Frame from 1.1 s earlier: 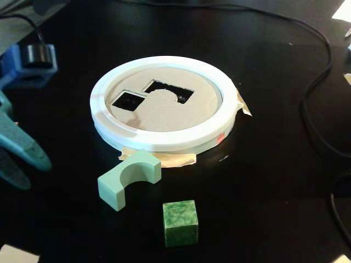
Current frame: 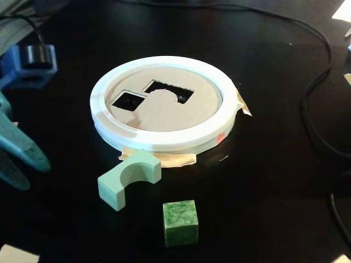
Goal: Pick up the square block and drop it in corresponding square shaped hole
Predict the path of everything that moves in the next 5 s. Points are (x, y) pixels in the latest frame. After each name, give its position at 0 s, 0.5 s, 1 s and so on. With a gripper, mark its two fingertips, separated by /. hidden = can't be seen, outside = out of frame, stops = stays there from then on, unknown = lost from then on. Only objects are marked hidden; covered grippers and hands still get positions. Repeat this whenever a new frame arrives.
green marbled cube: (180, 223) (180, 223) (180, 223) (180, 223) (180, 223) (180, 223) (180, 223) (184, 209) (189, 183) (165, 142) (138, 100)
gripper: (25, 183)/(56, 172) (25, 183)/(56, 172) (25, 183)/(56, 172) (21, 135)/(33, 91) (117, 90)/(167, 76) (174, 180)/(207, 242) (173, 205)/outside (176, 212)/(189, 239) (187, 195)/(201, 221) (129, 52)/(151, 62) (107, 67)/(133, 76)

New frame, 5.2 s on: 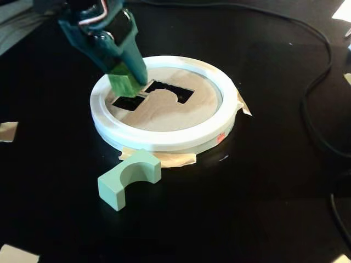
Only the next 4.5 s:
green marbled cube: (125, 81) (126, 88) (127, 95) (127, 98) stops
gripper: (121, 82)/(146, 88) (121, 91)/(146, 97) (119, 90)/(165, 101) (99, 71)/(165, 87) (116, 84)/(183, 100) (119, 95)/(186, 111) (115, 96)/(183, 113) (51, 134)/(105, 162) (14, 182)/(43, 180) (16, 191)/(45, 187)

